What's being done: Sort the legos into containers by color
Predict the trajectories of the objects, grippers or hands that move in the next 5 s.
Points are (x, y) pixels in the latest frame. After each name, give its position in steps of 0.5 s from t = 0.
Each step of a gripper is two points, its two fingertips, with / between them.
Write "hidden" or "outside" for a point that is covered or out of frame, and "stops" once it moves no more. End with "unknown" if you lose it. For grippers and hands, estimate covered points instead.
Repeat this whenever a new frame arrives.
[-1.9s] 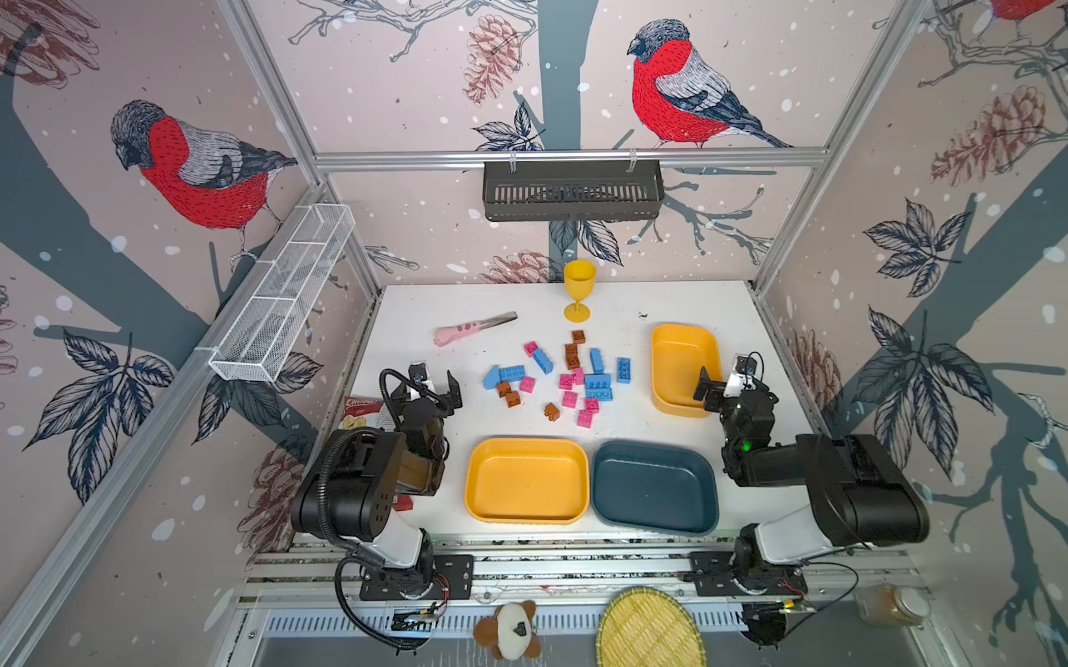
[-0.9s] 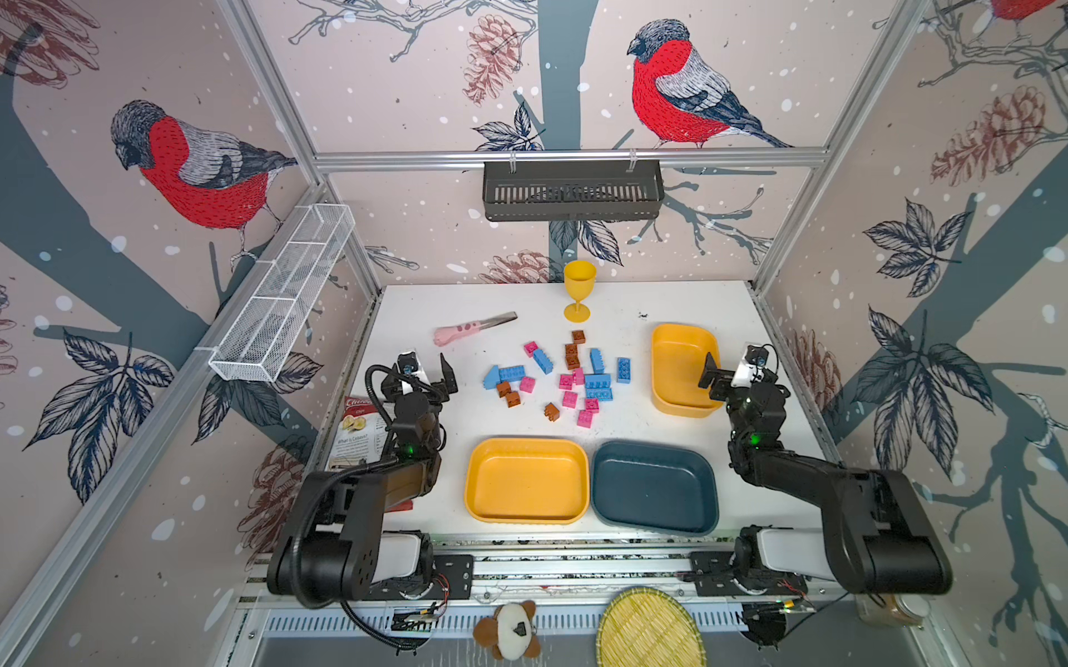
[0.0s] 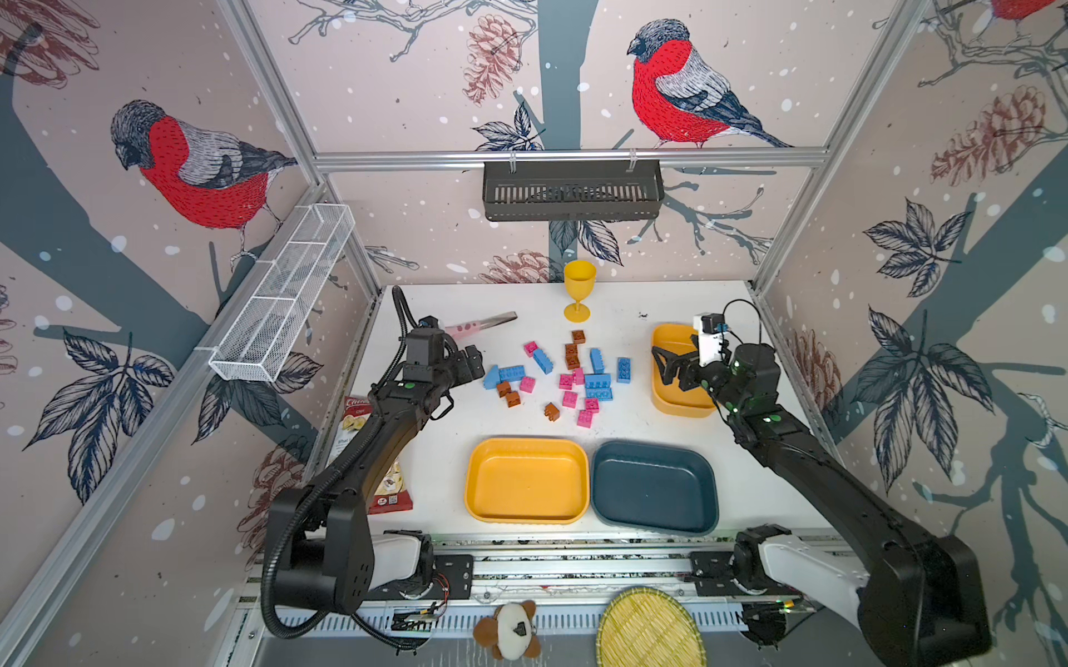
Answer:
blue wedge lego: (491, 377) hidden hidden hidden hidden hidden hidden (491, 477) stops
left gripper: (466, 354)/(481, 360) (487, 366)/(498, 375) (490, 372)/(501, 381) (486, 375)/(498, 381) (486, 374)/(497, 378) (488, 387)/(501, 389) (489, 446)/(504, 445) (485, 468)/(506, 465) (493, 429)/(513, 430) (501, 409)/(518, 414) (504, 403)/(520, 410)
right gripper: (652, 349)/(666, 374) (621, 369)/(641, 394) (610, 377)/(632, 402) (609, 379)/(632, 404) (609, 379)/(632, 404) (608, 374)/(631, 400) (605, 379)/(631, 403) (606, 392)/(637, 416) (611, 392)/(643, 419) (616, 391)/(648, 419) (620, 392)/(650, 420)

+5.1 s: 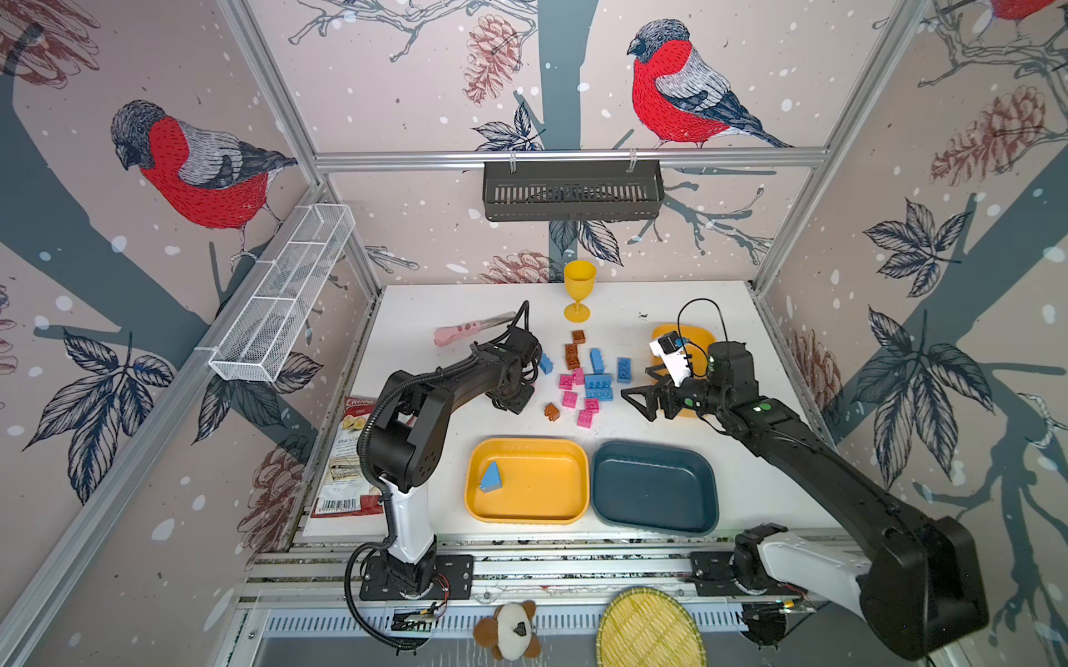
small brown lego: hidden hidden (512, 399) hidden (597, 442) hidden hidden hidden hidden hidden hidden
left gripper: (504, 402)/(521, 409) (506, 401)/(521, 406) (513, 396)/(527, 399) (544, 402)/(557, 403) (592, 446)/(606, 438) (616, 465)/(629, 455) (606, 449)/(621, 439) (618, 464)/(633, 454) (628, 470)/(643, 459) stops
right gripper: (621, 392)/(651, 420) (622, 391)/(652, 419) (623, 389)/(653, 417) (628, 382)/(657, 410) (638, 382)/(666, 412) (646, 392)/(673, 420) (647, 394)/(674, 422) (646, 399)/(671, 427) (631, 427)/(653, 453) (622, 432)/(646, 460) (619, 434)/(644, 461)

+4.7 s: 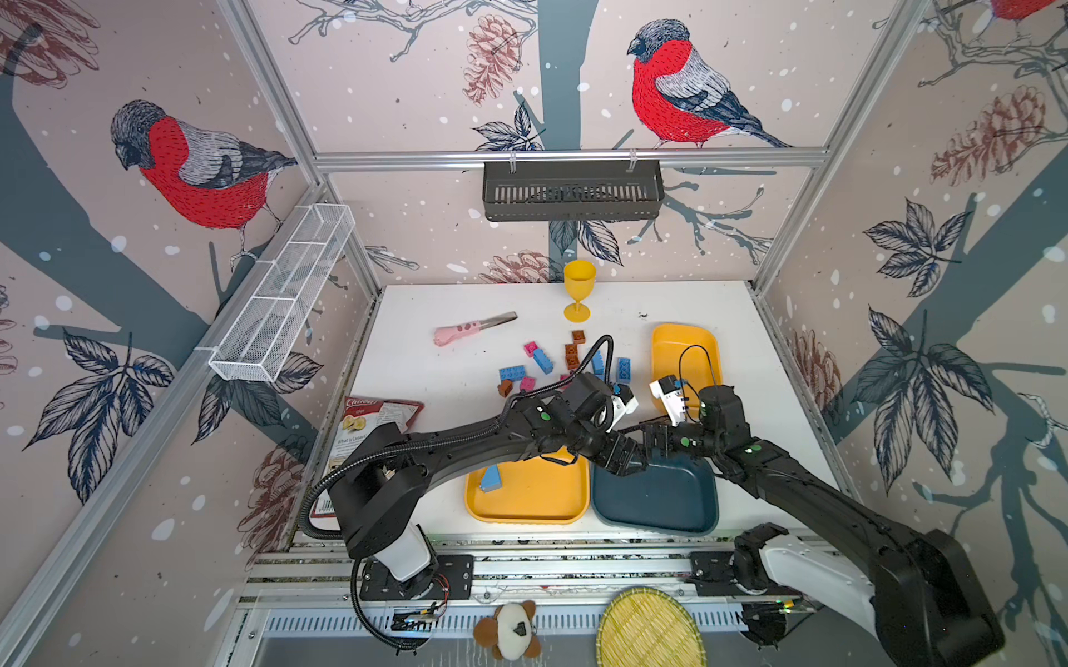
small brown lego: hidden hidden hidden hidden (611, 449) hidden hidden hidden hidden hidden (608, 504)
left gripper: (627, 474)/(644, 464) (625, 474)/(643, 463) (622, 471)/(640, 459) (617, 466)/(635, 453) (612, 476)/(630, 467) (603, 488)/(626, 477) (601, 489)/(627, 477) (601, 490)/(628, 477) (602, 492)/(629, 477) (602, 494)/(631, 477) (580, 464)/(609, 442)
right gripper: (619, 432)/(644, 460) (619, 435)/(643, 462) (621, 437)/(645, 464) (626, 437)/(653, 464) (629, 434)/(657, 458) (629, 432)/(653, 460) (628, 435)/(650, 464) (628, 438)/(651, 466) (629, 439)/(653, 467) (631, 440)/(656, 469) (637, 423)/(666, 453)

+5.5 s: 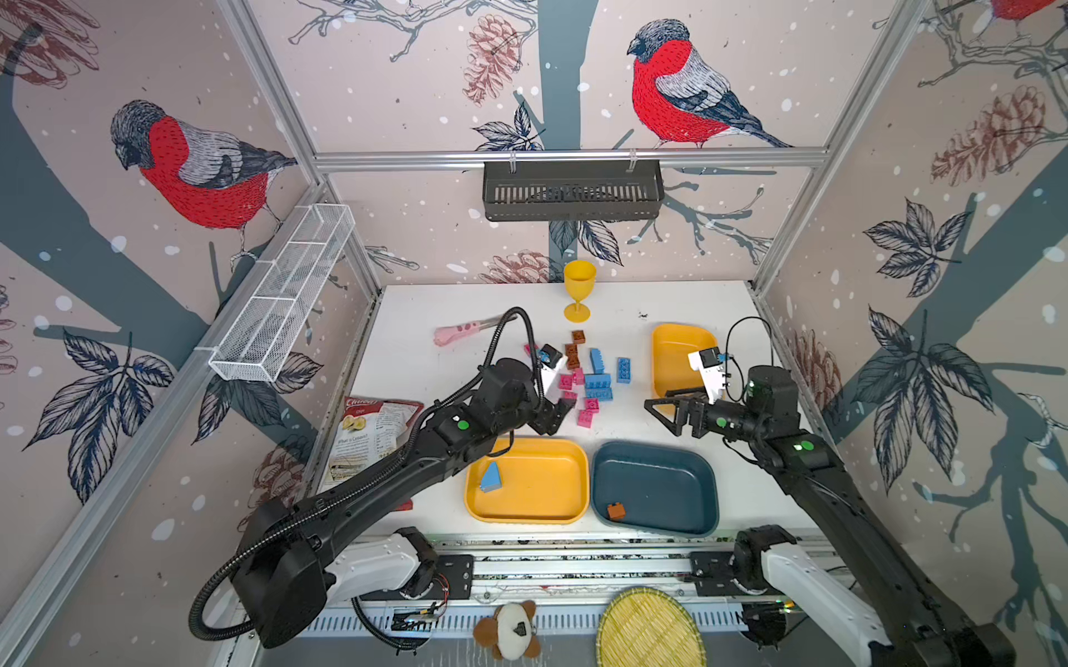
small brown lego: hidden hidden hidden hidden hidden (592, 424) hidden (616, 482) stops
left gripper: (552, 429)/(572, 402) (530, 416)/(547, 398) (513, 405)/(529, 399) (500, 396)/(515, 399) (509, 395)/(523, 396) (591, 443)/(605, 431) (616, 484)/(636, 473) (549, 410)/(564, 395) (531, 398)/(548, 392) (523, 389)/(538, 390) (569, 375)/(582, 370)
right gripper: (644, 402)/(676, 434) (640, 400)/(672, 430) (636, 399)/(668, 428) (633, 398)/(665, 427) (636, 397)/(668, 425) (646, 394)/(676, 422) (655, 394)/(684, 424) (646, 395)/(676, 424) (634, 396)/(666, 425) (636, 393)/(667, 422) (659, 379)/(686, 409)

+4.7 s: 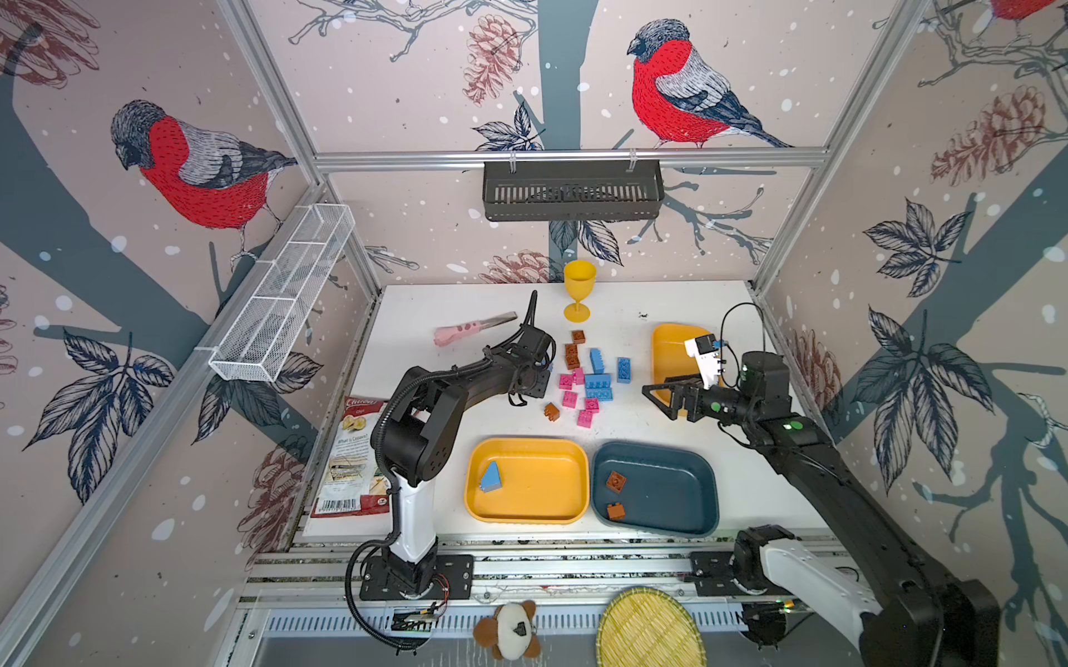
long blue lego: hidden hidden (512, 372) (512, 372) hidden hidden hidden hidden (542, 402) (527, 455) (521, 477)
left gripper: (524, 387)/(537, 389) (599, 366)/(611, 358) (650, 369)/(663, 358) (657, 370)/(675, 353) (572, 385)/(589, 366) (528, 390)/(547, 377) (504, 385)/(522, 377) (516, 372)/(531, 362) (529, 420)/(544, 407) (516, 455)/(533, 450) (520, 426)/(540, 425)
right gripper: (643, 390)/(673, 419) (670, 371)/(695, 402) (680, 369)/(703, 400) (681, 371)/(704, 403) (659, 379)/(687, 408) (654, 379)/(681, 409) (652, 379)/(679, 409) stops

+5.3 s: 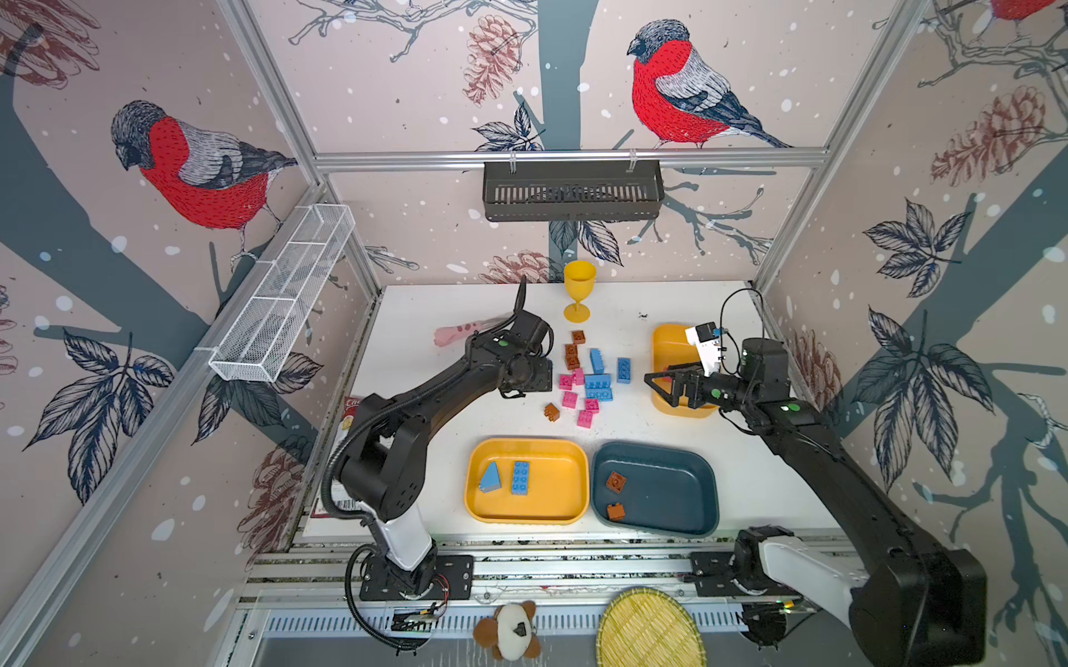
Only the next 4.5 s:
long blue lego: hidden (542, 360) (542, 360) (537, 363) (526, 386) (510, 442) (503, 471) stops
left gripper: (529, 389)/(549, 389) (537, 366)/(557, 361) (537, 362)/(554, 356) (532, 364)/(547, 360) (521, 386)/(536, 386) (503, 441)/(519, 441) (496, 454)/(516, 453) (505, 399)/(529, 396) (517, 366)/(539, 361) (524, 352)/(545, 346)

